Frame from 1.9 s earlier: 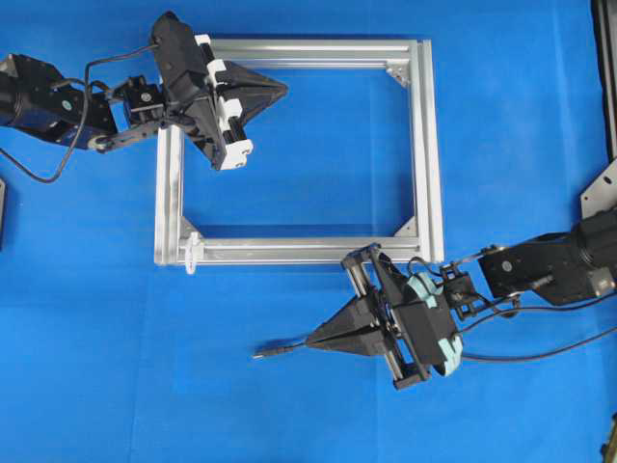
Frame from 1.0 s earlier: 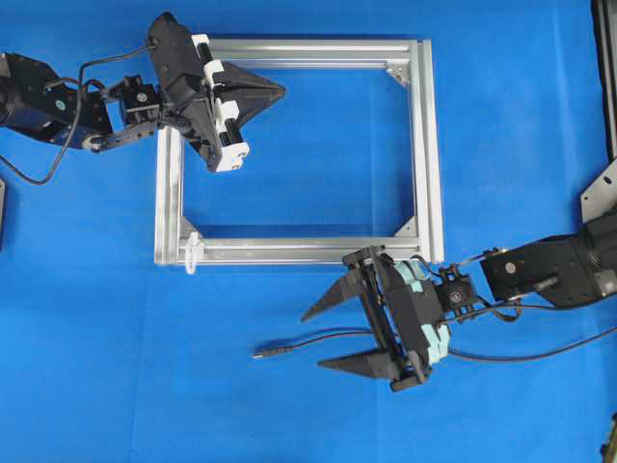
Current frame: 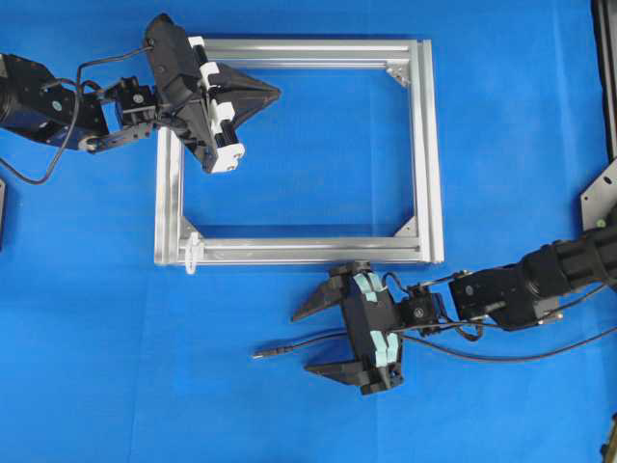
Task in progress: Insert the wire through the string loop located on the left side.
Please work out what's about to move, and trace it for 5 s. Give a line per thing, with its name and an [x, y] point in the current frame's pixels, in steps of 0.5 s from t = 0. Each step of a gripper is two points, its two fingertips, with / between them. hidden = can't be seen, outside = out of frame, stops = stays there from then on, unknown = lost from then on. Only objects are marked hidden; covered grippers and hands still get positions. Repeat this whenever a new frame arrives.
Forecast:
black wire with plug: [436, 350] [434, 348] [435, 347] [437, 346] [438, 345] [438, 345] [438, 345] [435, 312] [436, 286] [437, 282] [419, 291]
robot's right gripper: [304, 378]/[293, 318] [298, 352]/[297, 345] [300, 350]/[300, 349] [306, 351]/[306, 350] [307, 351]/[307, 350] [307, 351]/[307, 350] [307, 351]/[307, 350] [301, 300]/[300, 299] [302, 245]/[302, 244] [302, 245]/[302, 244] [277, 249]/[277, 248]

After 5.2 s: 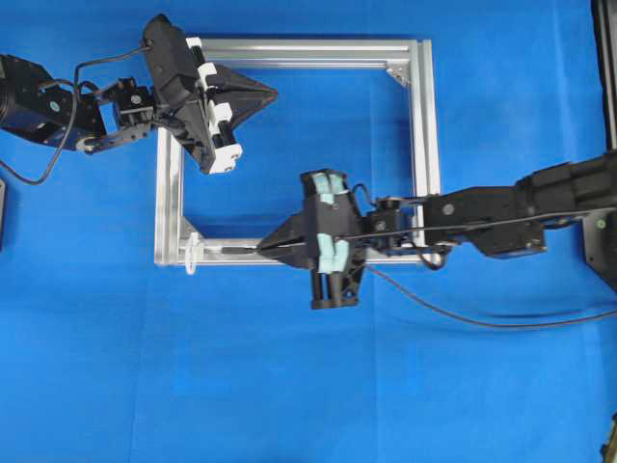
black wire with plug: [411, 295] [404, 298] [404, 298] [404, 298] [404, 298] [405, 299] [392, 300] [381, 301] stops
robot's left gripper: [275, 95]/[276, 99] [274, 94]/[276, 98] [274, 94]/[276, 98] [274, 94]/[276, 98] [274, 94]/[276, 98] [275, 95]/[276, 99] [274, 94]/[276, 98] [274, 95]/[276, 99] [259, 98]/[261, 102] [174, 110]/[175, 114] [150, 123]/[151, 127]
robot's right gripper: [258, 251]/[258, 250] [243, 250]/[243, 249] [243, 250]/[243, 249] [243, 250]/[243, 249] [243, 250]/[243, 249] [243, 251]/[243, 250] [217, 253]/[217, 252] [187, 256]/[188, 255] stops

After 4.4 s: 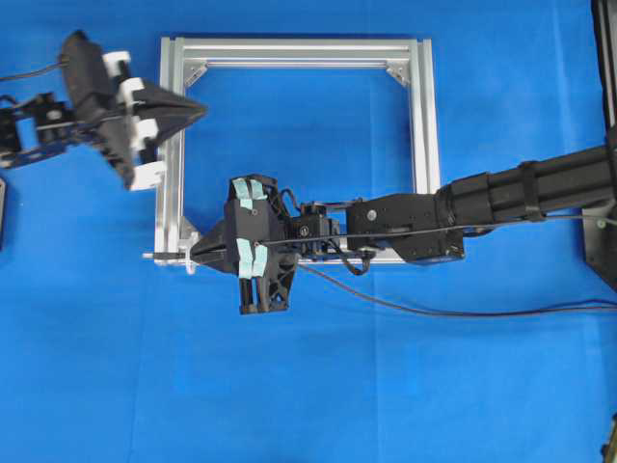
robot's left gripper: [193, 110]/[195, 114] [148, 114]/[149, 118] [152, 214]/[152, 219] [147, 260]/[146, 265] [155, 229]/[138, 295] [158, 227]/[141, 294] [167, 230]/[153, 294] [167, 230]/[153, 294] [167, 230]/[153, 294] [167, 230]/[154, 293] [173, 253]/[171, 263]

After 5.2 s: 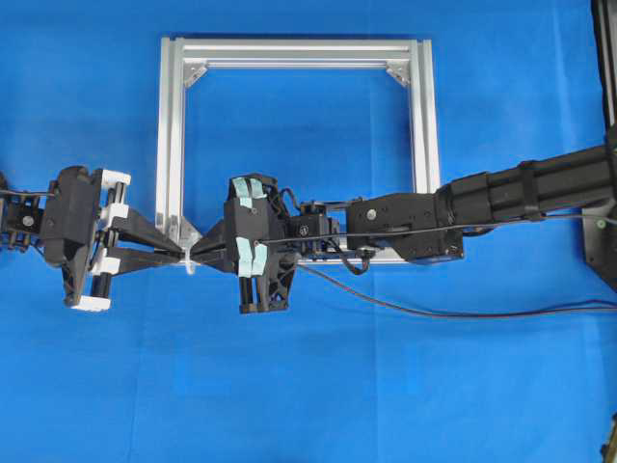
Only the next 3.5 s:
black wire with plug: [379, 301] [378, 302] [371, 305] [350, 305] [343, 307] [341, 309] [354, 300] [354, 296]
robot's left gripper: [173, 253]/[171, 263] [172, 253]/[170, 263] [164, 253]/[162, 263] [115, 250]/[114, 260] [87, 248]/[85, 258] [96, 250]/[94, 260] [95, 231]/[86, 279] [96, 228]/[85, 281]
robot's right gripper: [187, 252]/[187, 251] [187, 252]/[187, 250] [203, 285]/[206, 227] [222, 291]/[224, 232] stops

